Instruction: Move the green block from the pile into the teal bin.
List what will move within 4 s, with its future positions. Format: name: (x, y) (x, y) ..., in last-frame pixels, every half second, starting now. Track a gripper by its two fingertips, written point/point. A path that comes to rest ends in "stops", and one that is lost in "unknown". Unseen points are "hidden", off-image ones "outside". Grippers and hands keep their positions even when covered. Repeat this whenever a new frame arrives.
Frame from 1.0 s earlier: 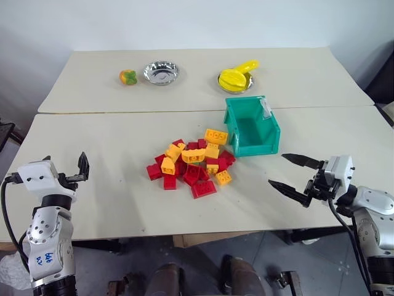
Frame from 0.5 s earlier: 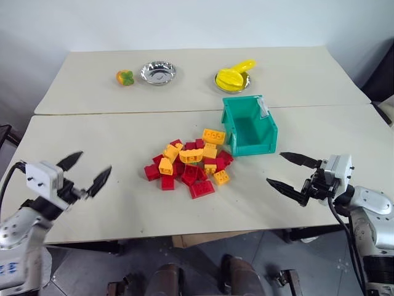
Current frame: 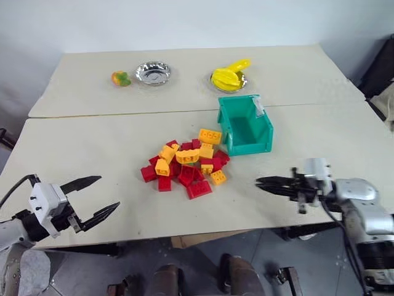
green block: (189, 163) (187, 164) (186, 163) (184, 165) (183, 168) (187, 168) (183, 168) (182, 158) (256, 102)
yellow arched block: (187, 156) hidden (193, 142) (197, 141) (200, 141) (206, 141) hidden hidden (205, 141)
yellow square block: (162, 167) (159, 162) (157, 163) (155, 164) (153, 164) (157, 164) (154, 165) stops
red square block: (186, 175) (186, 178) (184, 180) (180, 182) (176, 185) (179, 185) (177, 186) (175, 188) (173, 189)
left gripper: (102, 177)/(120, 202) (109, 174)/(128, 198) (111, 174)/(130, 197) (113, 175)/(131, 199) (114, 177)/(131, 201) (123, 175)/(139, 201) (126, 175)/(142, 200) (128, 170)/(145, 196) (139, 136)/(159, 159)
right gripper: (255, 179)/(255, 185) (187, 160)/(187, 163) (194, 146)/(193, 154) (220, 146)/(217, 163) (247, 145)/(241, 171) (202, 152)/(202, 178) (184, 158)/(185, 176) (185, 153)/(184, 165) (259, 102)/(252, 112)

